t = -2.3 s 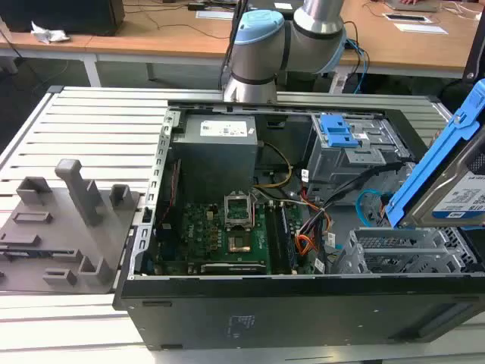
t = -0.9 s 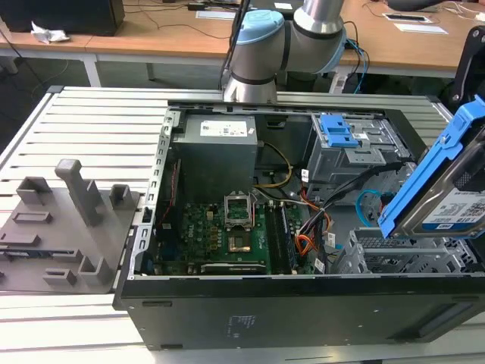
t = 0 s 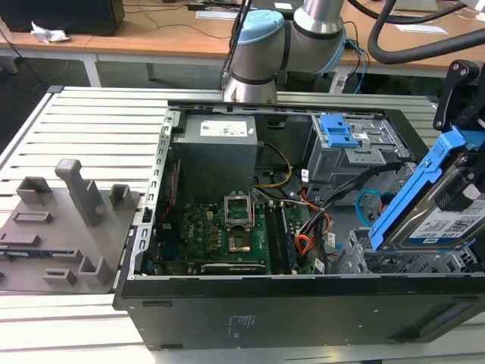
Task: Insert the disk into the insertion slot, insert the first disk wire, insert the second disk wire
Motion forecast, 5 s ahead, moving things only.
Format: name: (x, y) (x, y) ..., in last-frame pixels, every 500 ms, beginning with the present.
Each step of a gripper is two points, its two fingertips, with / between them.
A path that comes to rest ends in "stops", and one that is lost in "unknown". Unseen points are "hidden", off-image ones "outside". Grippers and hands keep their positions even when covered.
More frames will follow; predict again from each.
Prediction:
hard disk in blue caddy: (455, 192) (446, 190) (440, 190) (437, 192) (434, 195) (432, 196) (432, 196) (431, 195) (427, 198) (422, 204) (415, 212)
gripper: (430, 183)/(443, 205) (426, 184)/(439, 205) (419, 180)/(430, 200) (415, 183)/(426, 203) (413, 186)/(423, 205) (409, 190)/(420, 210) (409, 190)/(419, 210) (409, 188)/(420, 207) (408, 189)/(417, 208) (401, 198)/(410, 217) (395, 206)/(403, 225)

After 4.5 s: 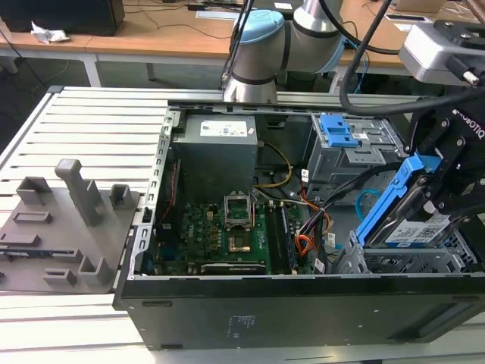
hard disk in blue caddy: (422, 204) (415, 212) (409, 219) (406, 223) (405, 224) (392, 254) (387, 265) stops
gripper: (401, 198)/(410, 217) (395, 206)/(403, 225) (390, 212)/(398, 230) (388, 214)/(396, 233) (388, 215)/(396, 233) (387, 211)/(398, 236) (387, 210)/(399, 238) (387, 210)/(399, 238) (387, 210)/(399, 237) (390, 220)/(394, 229) (392, 224)/(392, 224)

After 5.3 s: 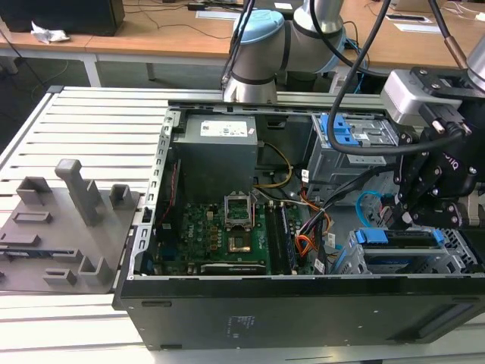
gripper: (392, 224)/(392, 224) (390, 226)/(391, 226) (389, 228)/(389, 229) (388, 230)/(388, 230) (386, 231)/(387, 232) (385, 234)/(385, 234) (384, 235)/(384, 235) (386, 235)/(387, 235) (391, 234)/(392, 234) stops

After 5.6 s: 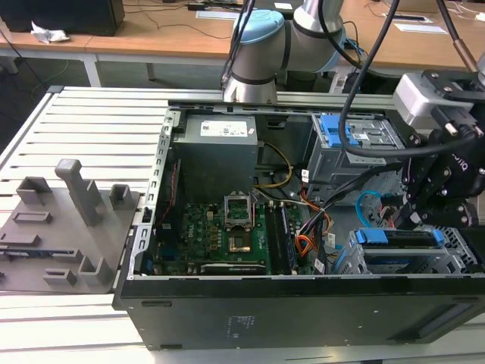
gripper: (400, 223)/(400, 224) (402, 220)/(402, 221) (400, 216)/(405, 226) (399, 214)/(406, 228) (396, 208)/(403, 222) (392, 198)/(398, 211) (395, 190)/(401, 202) (394, 186)/(400, 197) (391, 190)/(397, 202) (391, 192)/(397, 204) (392, 195)/(395, 201)

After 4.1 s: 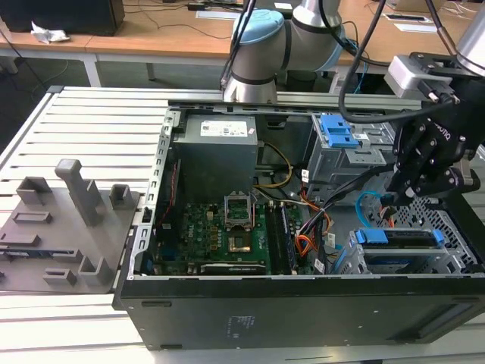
red and orange disk power wire: (387, 213) (387, 213) (387, 213) (387, 213) (388, 213) (389, 213) (389, 213) (390, 213) (391, 213) (394, 215) (397, 218)
gripper: (391, 191)/(397, 202) (391, 192)/(397, 204) (393, 196)/(394, 200) (393, 196)/(394, 200) (397, 196)/(398, 200) (399, 196)/(401, 200) (400, 196)/(402, 200) (401, 199)/(403, 202) (403, 204)/(405, 207) (407, 210)/(409, 213) (410, 217)/(412, 221)

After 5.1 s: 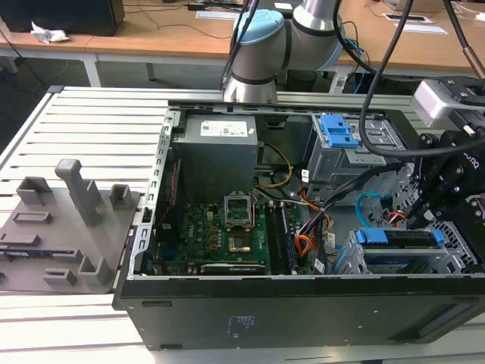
gripper: (411, 218)/(413, 222) (412, 222)/(414, 226) (411, 224)/(414, 228) (411, 225)/(413, 229) (413, 225)/(415, 229) (413, 224)/(415, 228) (412, 225)/(414, 229) (412, 228)/(414, 233) (412, 228)/(415, 233) (413, 225)/(417, 234) (421, 215)/(426, 224)

